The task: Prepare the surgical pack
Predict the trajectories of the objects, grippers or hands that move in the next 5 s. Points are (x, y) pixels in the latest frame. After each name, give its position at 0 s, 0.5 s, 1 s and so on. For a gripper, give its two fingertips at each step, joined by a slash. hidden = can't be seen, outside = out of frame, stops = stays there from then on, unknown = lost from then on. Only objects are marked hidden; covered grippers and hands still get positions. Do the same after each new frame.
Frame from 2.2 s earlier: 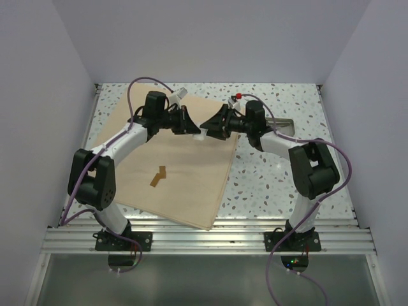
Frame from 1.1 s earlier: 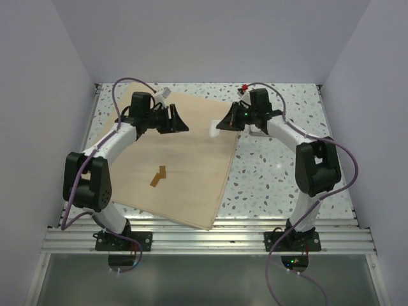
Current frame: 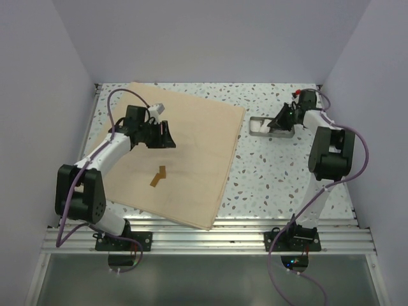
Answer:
brown bandage strip: (156, 180) (156, 180) (156, 180) (156, 180) (156, 180) (156, 180) (163, 172) (172, 163) (179, 155) (181, 151) (180, 149)
robot's left gripper: (167, 146)/(175, 146) (166, 147)/(175, 147) (159, 151)/(170, 150) (153, 161)/(162, 161) (152, 172)/(160, 172) (154, 176)/(160, 177) (158, 177)/(159, 177) (168, 160)/(168, 160) (180, 150)/(180, 150) (179, 147)/(179, 147) (176, 147)/(181, 144)
robot's right gripper: (269, 126)/(269, 126) (271, 125)/(271, 125) (272, 126)/(279, 130) (250, 112)/(259, 115) (223, 138)/(232, 139) (223, 138)/(233, 138) (222, 138)/(231, 138) (197, 145)/(203, 147) (181, 150)/(186, 153) (180, 155)/(183, 156) (182, 155)/(182, 155)

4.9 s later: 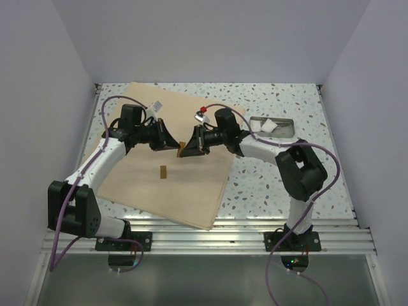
brown bandage strip: (180, 149) hidden hidden (280, 130) (282, 130) hidden hidden hidden (282, 130) stops
brown bandage strip: (163, 172) (163, 172) (163, 172) (163, 172) (163, 172) (163, 172) (163, 172) (167, 168) (176, 159) (180, 163) (181, 163)
robot's left gripper: (180, 146)/(180, 146) (164, 143)/(175, 140) (165, 155)/(175, 152) (160, 158)/(172, 155) (158, 165)/(168, 163) (161, 173)/(171, 172) (161, 173)/(168, 173) (162, 171)/(166, 171) (177, 157)/(180, 157) (181, 161)/(184, 162) (182, 161)/(185, 162)
robot's right gripper: (181, 155)/(181, 155) (230, 134)/(230, 134) (276, 129)/(276, 129) (278, 128)/(282, 132) (251, 121)/(257, 124) (228, 136)/(234, 139) (221, 141)/(227, 143) (214, 144)/(220, 145) (192, 150)/(198, 153) (184, 145)/(189, 149) (180, 154)/(184, 156)

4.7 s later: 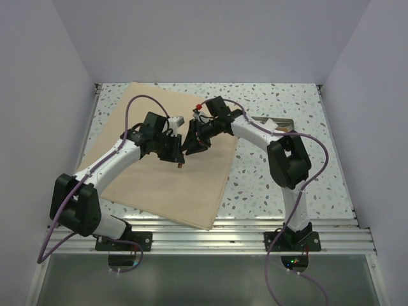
white gauze pad: (269, 126) (269, 126) hidden hidden (269, 126) (269, 126) (269, 126) (269, 127) (269, 127) (265, 131) (254, 135)
white gauze pad: (256, 126) (256, 126) hidden hidden (256, 126) (256, 126) (256, 127) (255, 128) (255, 129) (254, 135) (244, 143)
brown bandage strip: (282, 130) (282, 130) hidden hidden (282, 130) (282, 130) (282, 130) (281, 130) (281, 130) (276, 130) (270, 129)
brown bandage strip: (180, 163) (181, 163) (199, 153) (235, 134) (268, 119) (269, 120) (269, 120) (268, 121) (267, 121) (260, 125) (244, 132)
metal tray: (272, 127) (272, 127) (272, 127) (272, 127) (272, 127) (272, 127) (271, 127) (271, 128) (270, 128) (266, 130) (252, 134)
robot's left gripper: (181, 161)/(184, 162) (182, 162)/(185, 162) (174, 158)/(187, 160) (164, 154)/(176, 153) (167, 161)/(177, 160) (172, 158)/(183, 158) (173, 158)/(183, 158) (173, 159)/(183, 158) (173, 159)/(183, 159) (172, 155)/(183, 155) (164, 154)/(175, 153)
robot's right gripper: (181, 151)/(186, 154) (181, 156)/(182, 157) (186, 157)/(186, 157) (264, 119)/(264, 119) (278, 116)/(280, 119) (283, 123)/(288, 128) (281, 119)/(286, 124) (285, 129)/(291, 135) (284, 134)/(287, 138) (282, 135)/(282, 135) (269, 133)/(269, 133)

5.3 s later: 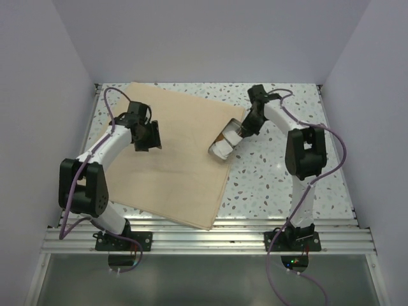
white gauze pad: (233, 137) (199, 147) (174, 154) (173, 154) (177, 152) (191, 148) (199, 147) stops
white gauze pad: (222, 149) (187, 158) (161, 165) (160, 166) (163, 163) (175, 155) (182, 154) (182, 154) (181, 152) (179, 149) (179, 147)
brown bandage strip: hidden hidden hidden (182, 152) (186, 150) (201, 149) (208, 149) stops
brown bandage strip: (221, 136) (187, 146) (162, 154) (163, 155) (168, 153) (183, 146) (190, 145) (190, 145) (190, 143) (189, 141) (189, 140)
metal tray: (228, 140) (194, 149) (169, 157) (170, 159) (174, 156) (187, 150) (194, 150) (194, 150) (194, 149) stops
beige wrapping cloth: (166, 154) (166, 154) (166, 154) (166, 154) (170, 152) (187, 148) (197, 146) stops
robot's left gripper: (149, 150)/(161, 147) (131, 153)/(144, 149) (128, 157)/(142, 152) (140, 153)/(146, 151) (152, 145)/(153, 145) (174, 132)/(177, 132) (169, 139)/(179, 136) (158, 149)/(169, 146) (167, 160)/(176, 157) (170, 143)/(173, 142) (169, 144)/(171, 144)
robot's right gripper: (244, 136)/(244, 136) (200, 146)/(200, 146) (186, 155)/(188, 157) (190, 145)/(202, 149) (214, 126)/(214, 126) (251, 141)/(251, 141) (260, 144)/(262, 145) (211, 130)/(222, 129) (213, 144)/(217, 144) (215, 149)/(216, 148) (215, 149)/(215, 149)

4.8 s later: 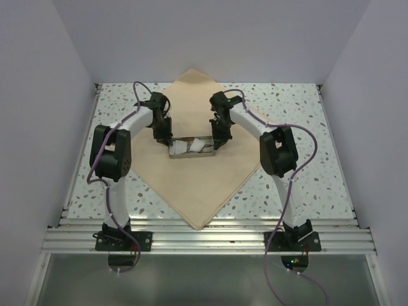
robot's left gripper: (169, 145)/(172, 144) (169, 144)/(171, 144) (170, 142)/(171, 142) (171, 141)/(172, 141) (172, 141)/(172, 141) (171, 140)/(174, 140) (162, 140)/(173, 138) (144, 139)/(157, 135) (133, 150)/(146, 144) (128, 158)/(142, 151) (129, 162)/(143, 154)
robot's right gripper: (215, 149)/(215, 149) (215, 149)/(215, 149) (215, 148)/(215, 148) (216, 147)/(216, 147) (216, 146)/(216, 146) (217, 146)/(217, 146) (215, 144)/(228, 144) (207, 181)/(219, 171) (189, 227)/(198, 212) (187, 221)/(195, 210) (187, 225)/(196, 212)

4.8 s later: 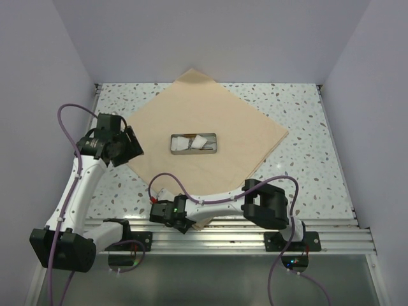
beige wrapping cloth: (197, 146) (197, 147) (196, 146) (196, 144) (196, 143) (196, 143) (196, 143) (196, 142) (196, 140) (196, 135) (196, 131)
robot's left gripper: (128, 160)/(142, 153) (129, 165)/(143, 158) (135, 165)/(145, 160) (158, 176)/(161, 174) (162, 176)/(165, 174) (162, 175)/(164, 174) (160, 163)/(163, 161) (165, 153)/(166, 153) (169, 146)/(169, 146) (151, 128)/(155, 127) (138, 131)/(142, 130)
robot's right gripper: (187, 224)/(195, 212) (192, 220)/(197, 212) (192, 209)/(194, 207) (190, 187)/(196, 182) (191, 200)/(201, 193) (198, 189)/(205, 186) (200, 190)/(203, 188) (197, 181)/(197, 181) (190, 171)/(190, 171) (188, 144)/(188, 144) (195, 121)/(195, 121)

